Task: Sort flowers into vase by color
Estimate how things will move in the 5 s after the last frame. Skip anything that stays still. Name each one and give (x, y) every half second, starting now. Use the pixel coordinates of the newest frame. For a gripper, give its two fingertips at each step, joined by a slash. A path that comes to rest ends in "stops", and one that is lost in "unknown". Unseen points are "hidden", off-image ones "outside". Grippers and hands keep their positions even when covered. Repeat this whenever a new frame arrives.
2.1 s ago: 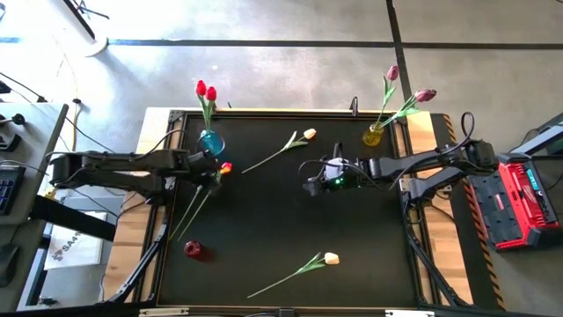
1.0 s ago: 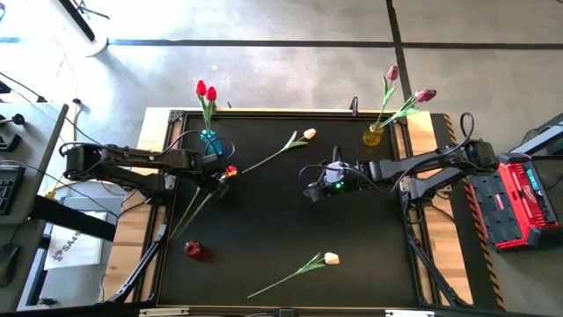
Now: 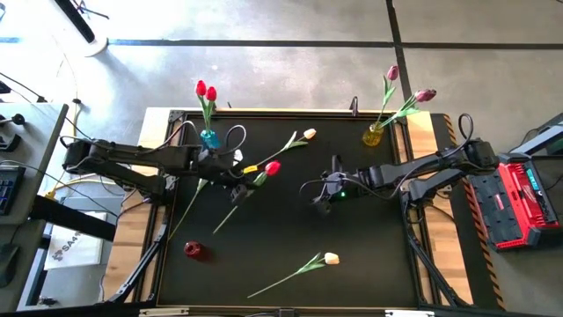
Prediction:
red tulip: (251, 189) (248, 154) (205, 107) (190, 103) (194, 101) (198, 106) (203, 113) stops
left gripper: (254, 184)/(256, 187) (248, 152)/(249, 155) (206, 109)/(208, 112) (189, 100)/(191, 102) (194, 97)/(195, 100) (196, 99)/(198, 102) (194, 103)/(203, 107) (193, 123)/(204, 132) (197, 156)/(208, 166) (200, 172)/(210, 180) (199, 176)/(209, 184)
right gripper: (311, 201)/(315, 206) (312, 194)/(316, 199) (311, 189)/(315, 195) (311, 188)/(315, 193) (311, 186)/(315, 192) (311, 186)/(315, 191) (311, 186)/(315, 191) (311, 187)/(315, 192) (311, 191)/(315, 196) stops

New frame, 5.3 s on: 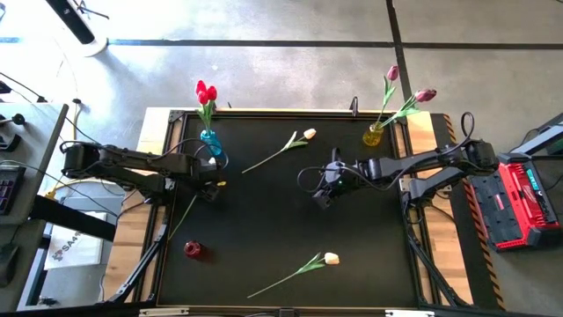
peach tulip: (197, 191) (209, 193) (220, 195) (232, 196) (245, 192) (211, 200) (179, 222) (177, 227) (183, 228) (191, 235) (194, 236)
left gripper: (199, 179)/(208, 186) (212, 182)/(219, 187) (225, 185)/(229, 188) (237, 189)/(239, 191) (244, 195)/(244, 197) (213, 206)/(213, 209) (181, 225)/(181, 228) (178, 231)/(178, 233) (182, 229)/(183, 235) (186, 222)/(185, 238) (191, 215)/(188, 228)
right gripper: (312, 195)/(316, 201) (314, 203)/(317, 209) (315, 211)/(319, 216) (317, 217)/(320, 223) (318, 218)/(322, 225) (316, 218)/(319, 224) (311, 214)/(314, 221) (309, 212)/(312, 219) (308, 212)/(311, 219) (308, 219)/(308, 228) (306, 237)/(306, 251)

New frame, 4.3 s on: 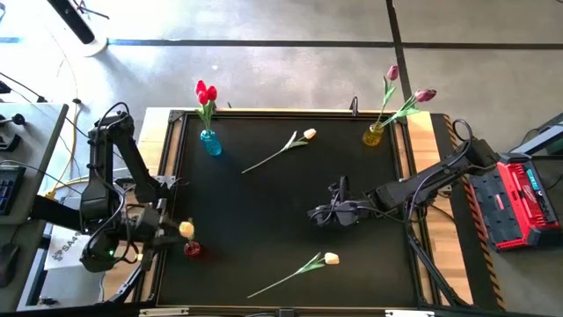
peach tulip: (302, 270) (302, 270) (302, 270) (302, 271) (300, 268) (291, 248) (278, 217) (267, 194) (259, 185) (255, 183) (252, 182)
left gripper: (183, 224)/(184, 240) (190, 221)/(188, 234) (191, 201)/(189, 213) (209, 198)/(208, 210) (226, 197)/(224, 208) (234, 204)/(231, 216) (243, 211)/(239, 222) (249, 201)/(246, 213) (250, 183)/(250, 194) (247, 175)/(250, 182) (247, 178)/(248, 181)
right gripper: (308, 212)/(311, 219) (307, 229)/(305, 242) (303, 252)/(310, 263) (310, 257)/(315, 265) (314, 259)/(318, 265) (308, 249)/(310, 253) (293, 226)/(294, 228) (278, 204)/(279, 207) (270, 197)/(271, 199) (267, 195)/(268, 198) (265, 191)/(266, 196)

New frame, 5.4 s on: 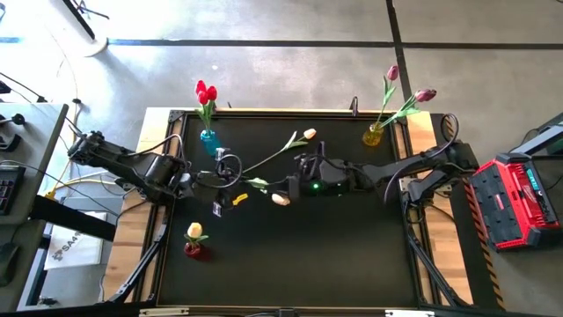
peach tulip: (252, 181) (223, 167) (204, 171) (198, 201) (194, 214) (190, 226) (200, 239) (197, 234) stops
left gripper: (247, 179)/(248, 181) (222, 172)/(222, 174) (204, 179)/(204, 182) (198, 209)/(197, 211) (194, 221)/(193, 224) (190, 232)/(188, 234) (198, 225)/(186, 237) (193, 203)/(186, 214) (190, 173)/(189, 183) (189, 158)/(190, 168) (188, 157)/(190, 166)
right gripper: (265, 184)/(266, 194) (265, 179)/(265, 187) (265, 179)/(265, 186) (265, 185)/(265, 192) (268, 191)/(267, 198) (272, 195)/(268, 203) (278, 197)/(281, 203) (274, 180)/(279, 186) (282, 153)/(288, 161) (289, 139)/(295, 148) (293, 139)/(296, 144)

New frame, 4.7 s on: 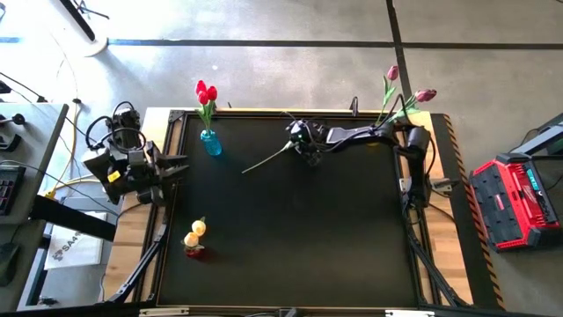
peach tulip: (284, 148) (284, 147) (275, 149) (257, 154) (240, 162) (229, 174) stops
left gripper: (188, 157)/(190, 166) (188, 157)/(190, 166) (188, 155)/(190, 165) (187, 156)/(189, 165) (188, 162)/(188, 170) (195, 175)/(194, 185) (206, 173)/(205, 187) (217, 177)/(216, 188) (227, 180)/(226, 190) (235, 183)/(235, 191) (233, 185)/(233, 188)
right gripper: (291, 137)/(297, 146) (294, 140)/(296, 143) (284, 138)/(286, 141) (265, 144)/(266, 147) (244, 153)/(244, 155) (229, 167)/(229, 170) (228, 168)/(228, 170) (228, 170)/(228, 173) stops

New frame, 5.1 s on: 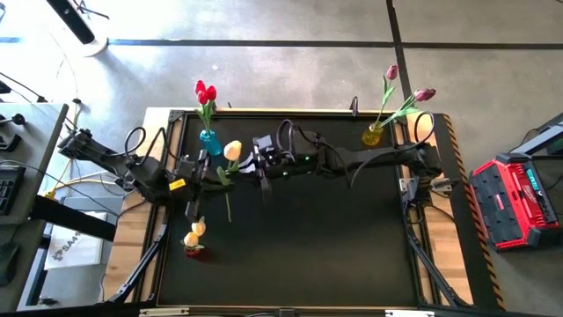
peach tulip: (228, 173) (206, 173) (178, 198) (166, 214) (172, 224) (182, 227) stops
left gripper: (232, 185)/(232, 188) (213, 183)/(212, 185) (184, 204)/(183, 206) (174, 219)/(172, 222) (176, 225)/(174, 228) (185, 221)/(176, 231) (182, 215)/(170, 225) (182, 187)/(172, 204) (184, 177)/(176, 197) (206, 177)/(199, 197) (235, 170)/(229, 188)
right gripper: (229, 170)/(229, 177) (226, 165)/(225, 175) (227, 163)/(226, 172) (229, 154)/(226, 163) (230, 149)/(227, 156) (230, 148)/(227, 155) (230, 150)/(226, 157) (230, 155)/(227, 163) (227, 161)/(225, 168) (226, 181)/(227, 186) (254, 185)/(255, 188)

